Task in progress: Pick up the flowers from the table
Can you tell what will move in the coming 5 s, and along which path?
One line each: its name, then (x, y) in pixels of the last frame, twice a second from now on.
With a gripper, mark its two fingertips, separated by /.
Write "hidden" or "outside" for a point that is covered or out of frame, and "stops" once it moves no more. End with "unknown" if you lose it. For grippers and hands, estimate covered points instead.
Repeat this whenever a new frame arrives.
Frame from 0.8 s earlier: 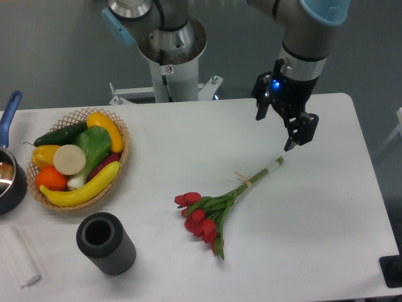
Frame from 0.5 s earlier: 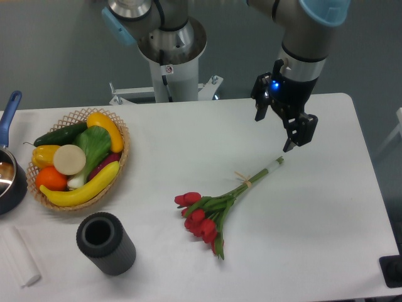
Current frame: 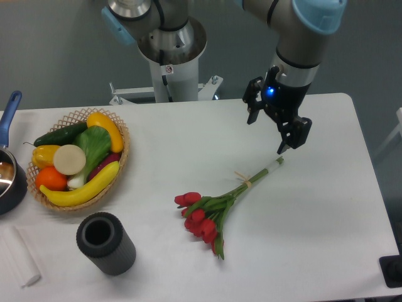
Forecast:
gripper: (280, 150)/(252, 123) (266, 158)/(236, 132) (246, 168)/(218, 144) (245, 182)/(217, 159) (241, 190)/(215, 167) (242, 204)/(215, 184) (242, 207)/(215, 186) (237, 208)/(211, 187) (234, 210)/(208, 189) (233, 213)/(209, 194) (229, 209)/(214, 197)

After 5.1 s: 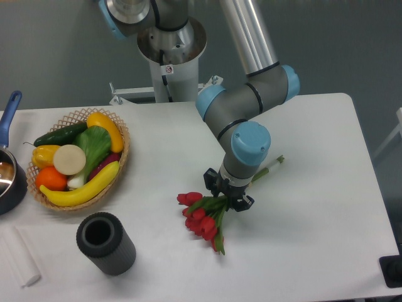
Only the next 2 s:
bouquet of red tulips: (220, 204) (228, 202) (229, 198) (212, 182) (207, 150)
gripper: (229, 207)/(216, 197) (234, 205)/(222, 197) (247, 198)/(233, 190) (231, 192)/(213, 182) (220, 168)/(201, 155)

